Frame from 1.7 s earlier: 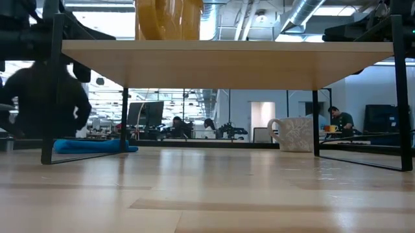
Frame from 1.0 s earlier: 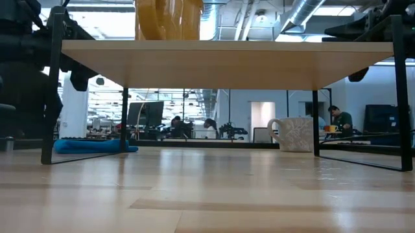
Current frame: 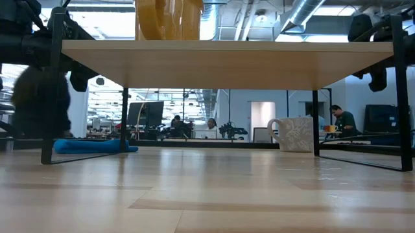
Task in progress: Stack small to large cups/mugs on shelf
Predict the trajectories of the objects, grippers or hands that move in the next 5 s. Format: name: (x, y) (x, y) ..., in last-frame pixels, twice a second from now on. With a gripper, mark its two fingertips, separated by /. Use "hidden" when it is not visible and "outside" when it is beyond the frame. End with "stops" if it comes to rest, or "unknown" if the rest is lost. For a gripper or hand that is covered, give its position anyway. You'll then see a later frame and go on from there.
robot's left gripper: (118, 66)/(116, 54) (118, 66)/(117, 55) (118, 68)/(117, 56) (118, 68)/(117, 56) (116, 78)/(116, 68) stops
robot's right gripper: (331, 62)/(334, 66) (332, 54)/(334, 60) (315, 28)/(317, 34) (281, 10)/(281, 10) (264, 31)/(264, 32) (261, 46)/(262, 47) (256, 58)/(257, 59) (263, 86)/(264, 87) (264, 88)/(265, 88) (265, 89)/(268, 91) (254, 84)/(259, 87)

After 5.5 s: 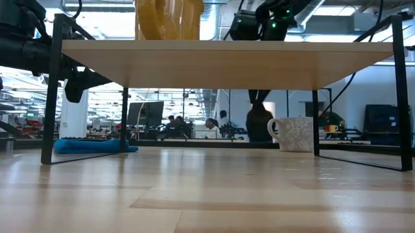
robot's right gripper: (253, 107)/(259, 109) (275, 112)/(281, 113) (275, 113)/(281, 114) (273, 119)/(279, 120) (286, 122)/(293, 122) (275, 122)/(281, 122) (274, 122)/(281, 123) (276, 126)/(283, 127) (285, 126)/(293, 126) (293, 125)/(301, 124) (291, 126)/(299, 125)

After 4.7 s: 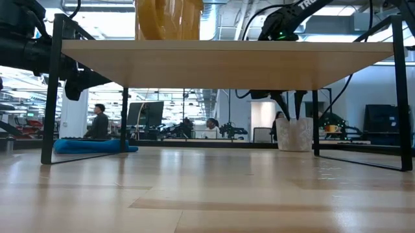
white floral mug: (294, 135) (294, 135) (294, 135) (294, 135) (293, 135) (292, 135) (292, 135) (292, 135) (292, 135) (289, 135) (286, 135)
robot's right gripper: (292, 126)/(300, 125) (291, 126)/(299, 125) (288, 126)/(301, 125) (277, 126)/(293, 125) (274, 126)/(289, 126) (276, 125)/(290, 126) (283, 126)/(298, 125) (275, 133)/(289, 134) (278, 134)/(293, 134) (280, 134)/(289, 134) (283, 134)/(288, 134)

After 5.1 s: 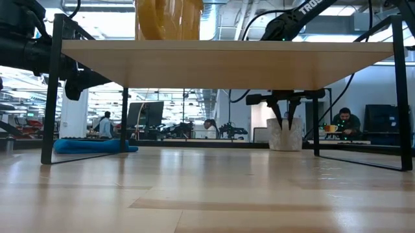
white floral mug: (285, 135) (283, 135) (282, 135) (282, 135) (281, 135) (281, 135) (281, 135) (280, 135) (279, 135) (278, 123) (274, 103)
robot's right gripper: (285, 135)/(290, 134) (283, 135)/(290, 134) (283, 134)/(289, 134) (282, 134)/(289, 134) (283, 134)/(288, 134) (283, 134)/(288, 134) (284, 134)/(288, 134) (284, 134)/(288, 134) (283, 134)/(287, 134) (282, 121)/(286, 122) (279, 100)/(283, 101)

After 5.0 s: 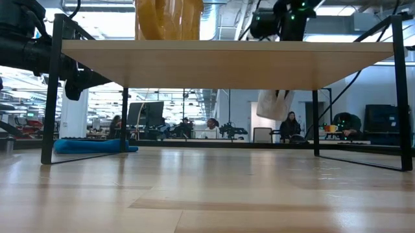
white floral mug: (274, 103) (267, 73) (260, 44) (260, 22) (256, 20) (246, 21) (243, 21) (244, 21) (244, 21) (241, 20) (240, 20)
robot's right gripper: (279, 100)/(283, 101) (266, 65)/(270, 66) (263, 35)/(267, 37) (274, 2)/(279, 5) (268, 4)/(275, 6) (251, 3)/(258, 5) outside outside/(257, 0) outside/(258, 0) outside outside/(250, 1)

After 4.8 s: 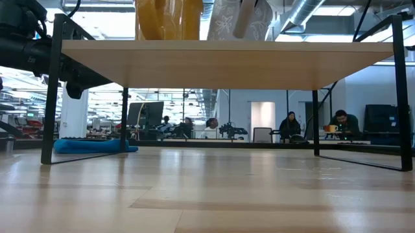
robot's right gripper: outside outside/(250, 1) outside outside outside outside outside outside outside outside outside

